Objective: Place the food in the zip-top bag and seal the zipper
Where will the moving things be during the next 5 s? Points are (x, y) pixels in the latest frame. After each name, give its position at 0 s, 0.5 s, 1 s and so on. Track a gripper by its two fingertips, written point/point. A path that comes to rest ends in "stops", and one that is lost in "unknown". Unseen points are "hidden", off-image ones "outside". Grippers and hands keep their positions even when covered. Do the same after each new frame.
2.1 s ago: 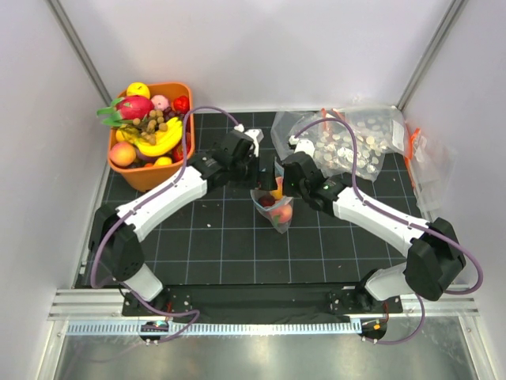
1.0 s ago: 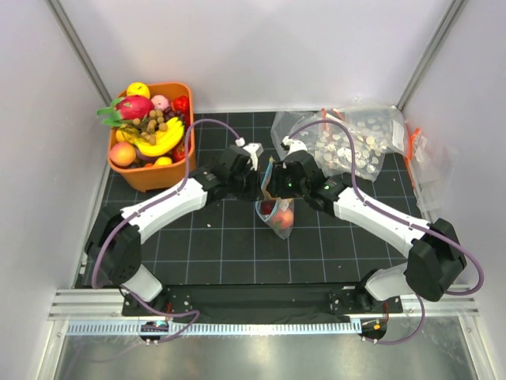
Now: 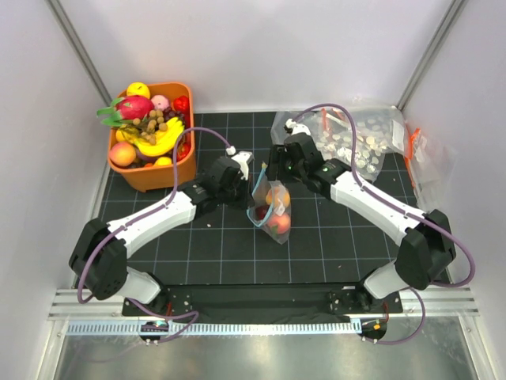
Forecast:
clear zip-top bag with blue zipper: (270, 207) (267, 201) (270, 197) (277, 196) (282, 196) (269, 213) (270, 217) (270, 218) (270, 216) (272, 222) (274, 230)
orange-yellow round fruit: (277, 197) (272, 192) (277, 189) (287, 190) (294, 191) (277, 215) (280, 221) (282, 222) (282, 220) (285, 226) (286, 235)
pink-red peach: (278, 222) (274, 218) (276, 212) (283, 211) (289, 212) (258, 230) (263, 238) (265, 240) (266, 238) (267, 244) (267, 252)
dark red plum: (263, 212) (260, 207) (262, 205) (270, 205) (276, 205) (254, 218) (257, 225) (258, 227) (258, 225) (260, 231) (261, 239)
robot's left gripper: (254, 203)/(254, 203) (252, 197)/(253, 197) (248, 192)/(249, 192) (261, 181)/(261, 181) (264, 191)/(264, 191) (262, 195)/(262, 195) (256, 201)/(257, 202) (255, 203)/(255, 203) (256, 201)/(256, 201) (250, 193)/(255, 200) (217, 165)/(243, 176)
robot's right gripper: (267, 172)/(284, 172) (275, 167)/(292, 168) (281, 173)/(293, 174) (301, 174)/(313, 176) (303, 166)/(315, 169) (286, 203)/(298, 204) (300, 203)/(311, 203) (288, 192)/(299, 192) (284, 188)/(289, 187) (288, 186)/(288, 186) (290, 205)/(290, 205)

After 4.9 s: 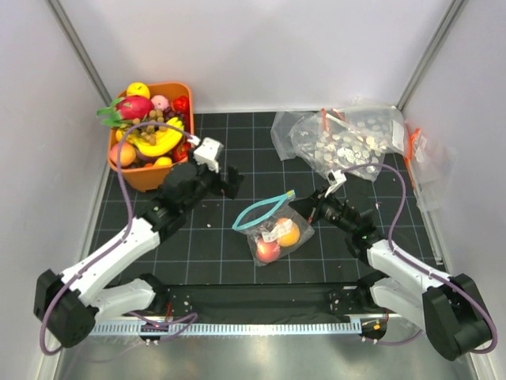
clear zip-top bag with blue zipper: (274, 228) (274, 236) (275, 238) (275, 240) (272, 244) (269, 244) (267, 245) (270, 247) (277, 244) stops
orange-yellow round fruit: (287, 233) (287, 239) (288, 241) (288, 242) (285, 247) (283, 245) (282, 248) (284, 252) (290, 250) stops
pink-red peach: (268, 249) (268, 258) (270, 260) (270, 261) (266, 264) (262, 256) (258, 256) (260, 260) (270, 255) (272, 252) (271, 250)
dark red plum: (262, 237) (262, 245) (264, 246) (264, 247) (262, 249) (259, 245) (257, 245) (259, 247) (264, 243) (265, 240) (264, 239)
robot's left gripper: (217, 164)/(244, 175) (248, 180)/(267, 196) (260, 203)/(277, 220) (275, 205)/(282, 215) (281, 216)/(281, 216) (279, 222)/(279, 223) (278, 228)/(278, 228) (278, 230)/(278, 231) (279, 219)/(279, 234) (284, 207)/(286, 221) (291, 218)/(292, 219)
robot's right gripper: (290, 202)/(290, 202) (288, 213)/(288, 213) (290, 213)/(290, 213) (289, 214)/(289, 214) (287, 218)/(292, 213) (287, 224)/(294, 214) (288, 229)/(291, 219) (287, 232)/(288, 227) (286, 228)/(286, 228) stops

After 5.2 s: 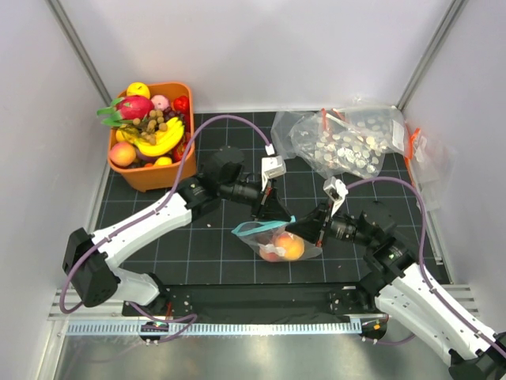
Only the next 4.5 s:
clear zip-top bag with blue zipper: (277, 240) (284, 238) (299, 223) (314, 207) (295, 200) (278, 201) (254, 193) (243, 191) stops
orange-yellow round fruit: (289, 246) (295, 244) (315, 226) (329, 208) (313, 201) (292, 202) (263, 189) (251, 187) stops
pink-red peach: (271, 250) (277, 249) (296, 235) (306, 219) (299, 210) (277, 213) (248, 208) (237, 208) stops
dark red plum: (264, 238) (270, 238) (288, 227) (300, 212) (291, 203) (272, 203) (245, 199) (236, 199) stops
robot's left gripper: (291, 218)/(292, 219) (287, 218)/(287, 218) (279, 218)/(279, 218) (276, 213)/(276, 213) (262, 202)/(276, 222) (266, 203)/(268, 206) (244, 199)/(244, 199) (213, 193)/(238, 199) (180, 197)/(207, 198) (183, 218)/(206, 221)
robot's right gripper: (286, 227)/(286, 227) (289, 222)/(289, 222) (312, 201)/(312, 201) (346, 181)/(346, 181) (300, 178)/(300, 178) (282, 182)/(282, 182) (275, 193)/(293, 187) (280, 199)/(300, 194) (307, 201)/(328, 199) (313, 215)/(335, 215)

